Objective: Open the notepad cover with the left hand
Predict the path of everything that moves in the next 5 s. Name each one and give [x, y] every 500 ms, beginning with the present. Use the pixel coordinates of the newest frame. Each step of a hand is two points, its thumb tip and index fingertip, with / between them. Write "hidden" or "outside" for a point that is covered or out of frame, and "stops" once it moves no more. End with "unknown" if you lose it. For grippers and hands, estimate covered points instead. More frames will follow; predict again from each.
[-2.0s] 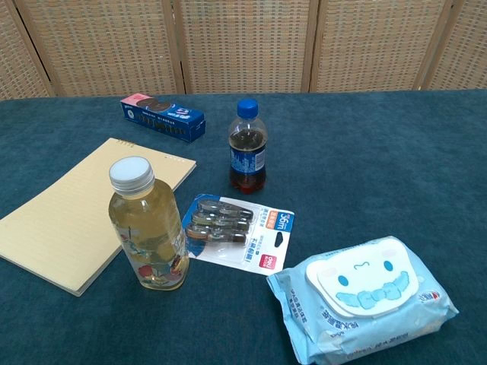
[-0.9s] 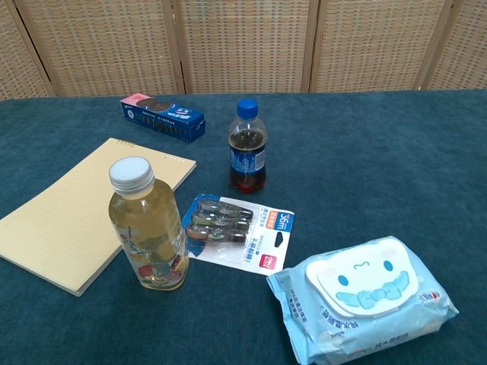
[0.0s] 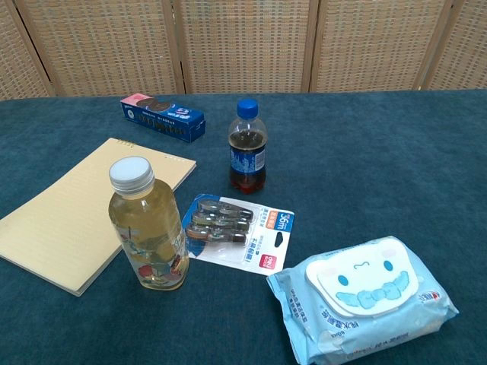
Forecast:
yellow spiral notepad: [88, 210] [88, 210] [88, 210] [88, 210] [88, 210] [91, 207] [96, 202] [102, 196] [106, 193] stops
left robot hand: outside [0, 265]/[40, 174] [17, 273]/[64, 184] [23, 275]/[71, 187] [26, 271]/[74, 187] [32, 264]/[75, 187] [36, 255]/[76, 185] [43, 246]/[80, 188] [50, 238]/[87, 191] [52, 229]/[90, 189] [52, 210]/[84, 183]

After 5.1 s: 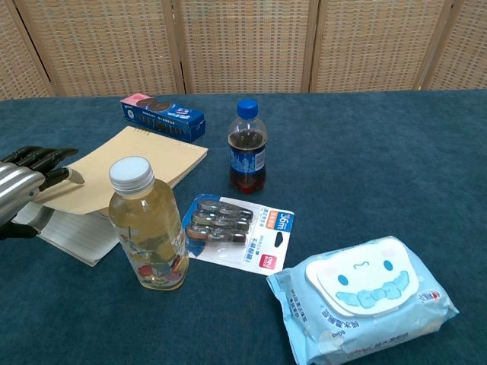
yellow spiral notepad: [107, 189] [106, 189] [98, 196] [80, 217] [62, 239] [47, 264] [40, 280] [37, 288] [38, 286] [40, 265] [44, 230]
left robot hand: [52, 207]/[83, 182] [52, 194]/[72, 190] [38, 191]/[59, 189] [10, 202]/[31, 202] [0, 224]/[0, 222] outside outside outside outside outside [3, 82]/[6, 73]

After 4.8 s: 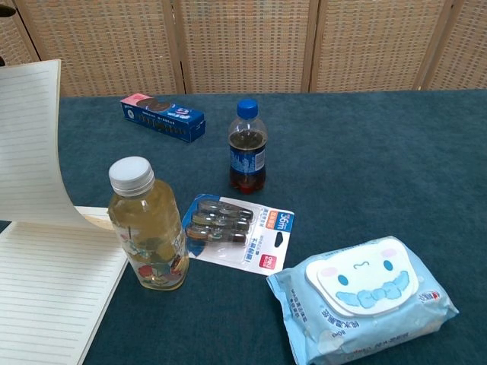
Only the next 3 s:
yellow spiral notepad: [42, 240] [50, 215] [61, 211] [77, 227] stops
left robot hand: [0, 97]/[0, 87] [11, 57]/[18, 46] [29, 37]/[26, 17] [39, 41]/[17, 3] [29, 65]/[0, 17] outside outside

